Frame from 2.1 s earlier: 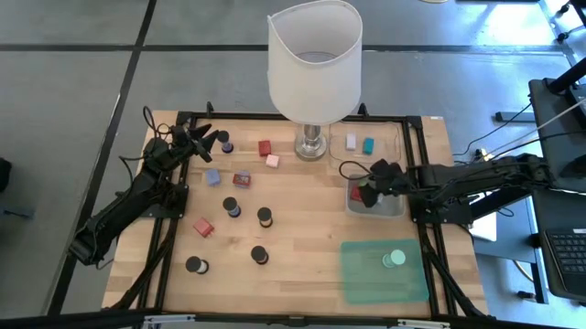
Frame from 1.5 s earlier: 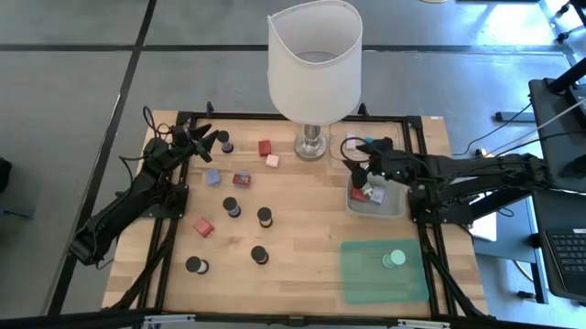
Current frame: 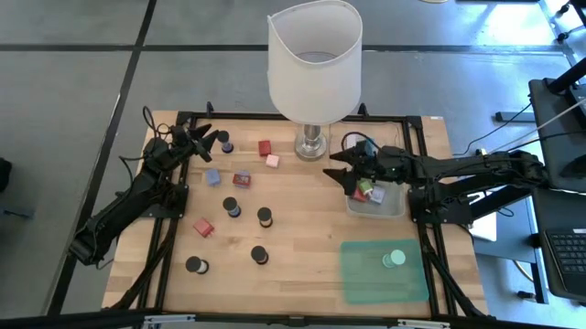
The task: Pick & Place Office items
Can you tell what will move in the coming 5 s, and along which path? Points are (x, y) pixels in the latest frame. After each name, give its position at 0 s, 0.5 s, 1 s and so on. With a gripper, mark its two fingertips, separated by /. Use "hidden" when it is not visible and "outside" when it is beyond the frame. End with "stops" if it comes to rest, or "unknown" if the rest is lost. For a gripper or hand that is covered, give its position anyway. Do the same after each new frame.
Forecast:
lavender small box: (212, 177) (212, 177) (212, 177) (212, 177) (212, 177) (212, 177) (214, 177) (215, 178) (217, 178) (217, 178) (241, 157)
robot's left gripper: (212, 125)/(218, 131) (212, 126)/(218, 129) (218, 129)/(220, 136) (233, 140)/(235, 149) (222, 154)/(231, 158) (207, 165)/(219, 164) (205, 173)/(219, 170) (206, 179)/(220, 173) (204, 178)/(219, 173) (212, 176)/(222, 173) (244, 139)/(252, 137)
robot's right gripper: (323, 169)/(329, 157) (325, 159)/(333, 152) (328, 151)/(337, 146) (330, 146)/(340, 142) (330, 148)/(340, 143) (330, 152)/(342, 145) (330, 156)/(343, 148) (330, 159)/(342, 147) (330, 159)/(342, 147) (329, 161)/(340, 150) (327, 155)/(338, 145)

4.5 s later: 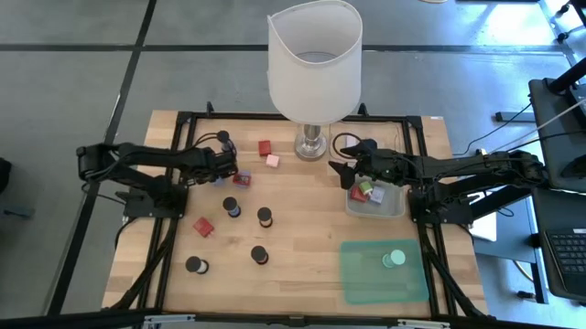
lavender small box: (217, 178) (241, 157) (263, 147) (273, 175) (280, 188) (282, 190) (286, 196) (302, 209) (310, 219) (310, 223) (310, 225)
robot's left gripper: (212, 176)/(222, 173) (244, 139)/(252, 137) (267, 139)/(269, 140) (279, 172)/(278, 177) (287, 186)/(285, 189) (289, 185)/(287, 188) (291, 190)/(289, 193) (316, 204)/(313, 208) (319, 214)/(317, 218) stops
robot's right gripper: (329, 161)/(340, 150) (327, 155)/(338, 145) (319, 148)/(327, 130) (298, 170)/(297, 147) (297, 191)/(289, 169) (301, 195)/(294, 173) (306, 202)/(298, 180) (315, 223)/(303, 202) (318, 234)/(306, 215) (313, 228)/(309, 220) (316, 228)/(311, 221)

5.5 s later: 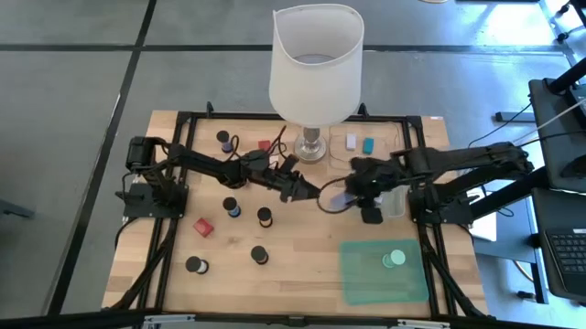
lavender small box: (342, 201) (370, 187) (377, 186) stops
robot's left gripper: (321, 190)/(320, 195) (321, 179)/(321, 183) (321, 180)/(321, 183) (320, 179)/(320, 182) (319, 170)/(318, 177) (290, 178)/(289, 188) (248, 178)/(247, 192) (244, 174)/(241, 188) (243, 170)/(242, 183) (254, 169)/(254, 182) (244, 176)/(243, 188)
robot's right gripper: (348, 203)/(346, 195) (374, 186)/(376, 180) (389, 191)/(394, 186) (383, 192)/(391, 184) (379, 193)/(389, 182) (369, 188)/(379, 174) (365, 184)/(377, 174) (364, 184)/(377, 174) (364, 183)/(377, 174) (363, 179)/(377, 171) (362, 179)/(376, 171)

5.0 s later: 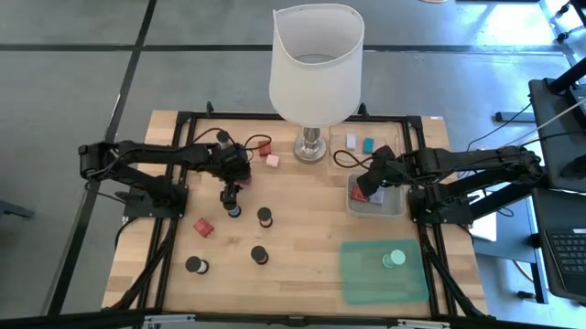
red labelled box: (243, 180) (243, 177) (243, 177) (243, 177) (243, 176) (244, 174) (255, 161) (275, 156) (283, 163) (288, 166) (291, 166)
robot's left gripper: (244, 176)/(243, 188) (245, 173)/(244, 185) (241, 170)/(241, 183) (242, 170)/(242, 182) (241, 171)/(242, 183) (242, 173)/(242, 181) (254, 155)/(255, 164) (273, 150)/(275, 159) (281, 158)/(284, 167) (291, 161)/(293, 170) (293, 160)/(296, 169)
robot's right gripper: (362, 179)/(376, 171) (360, 179)/(373, 172) (360, 179)/(373, 171) (360, 179)/(373, 171) (360, 179)/(373, 171) (360, 179)/(373, 171) (344, 171)/(357, 165) (314, 163)/(323, 160) (294, 164)/(304, 164) (292, 160)/(302, 160) (294, 159)/(303, 160)

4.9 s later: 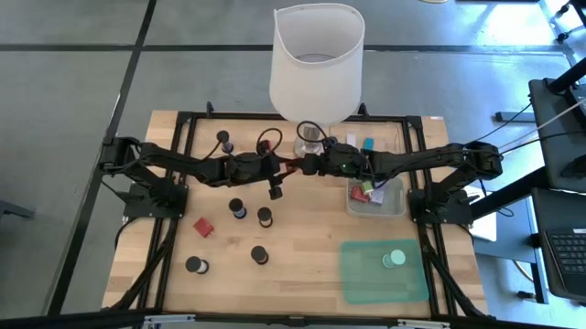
red labelled box: (290, 166) (292, 165) (294, 165) (299, 161) hidden hidden hidden hidden (371, 163) stops
robot's left gripper: (292, 161)/(295, 170) (293, 160)/(296, 169) (294, 160)/(296, 169) (291, 159)/(295, 171) (272, 151)/(279, 162) (269, 147)/(276, 158) (269, 147)/(276, 158) (265, 158)/(271, 168) (240, 167)/(249, 173) (235, 171)/(251, 176) (236, 180)/(252, 183)
robot's right gripper: (293, 159)/(303, 160) (295, 161)/(301, 161) (297, 162)/(299, 162) (309, 156)/(312, 156) (360, 143)/(364, 143) (373, 144)/(377, 144) (372, 146)/(377, 145) (366, 150)/(378, 148) (366, 151)/(380, 149) (365, 155)/(378, 152) (366, 158)/(379, 153)

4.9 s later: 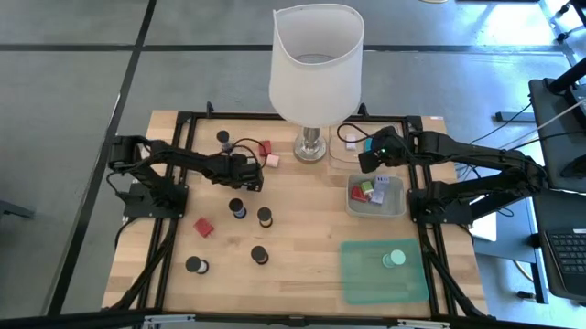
lavender small box: hidden hidden (272, 164) (279, 158) (287, 164) (294, 170) (299, 174) (304, 172) stops
robot's left gripper: (236, 180)/(252, 183) (240, 180)/(251, 182) (269, 165)/(278, 169) (278, 160)/(287, 165) (292, 169)/(301, 177) (293, 172)/(302, 181) (295, 170)/(304, 179) (299, 170)/(307, 180) (299, 171)/(307, 181) (299, 171)/(308, 181) (299, 178)/(310, 190)
robot's right gripper: (366, 158)/(379, 153) (366, 158)/(379, 152) (346, 152)/(357, 147) (330, 170)/(339, 166) (328, 190)/(335, 182) (316, 183)/(323, 176) (309, 181)/(318, 176) (299, 179)/(309, 174) (300, 178)/(307, 175) (302, 177)/(305, 175) (308, 177)/(312, 175)

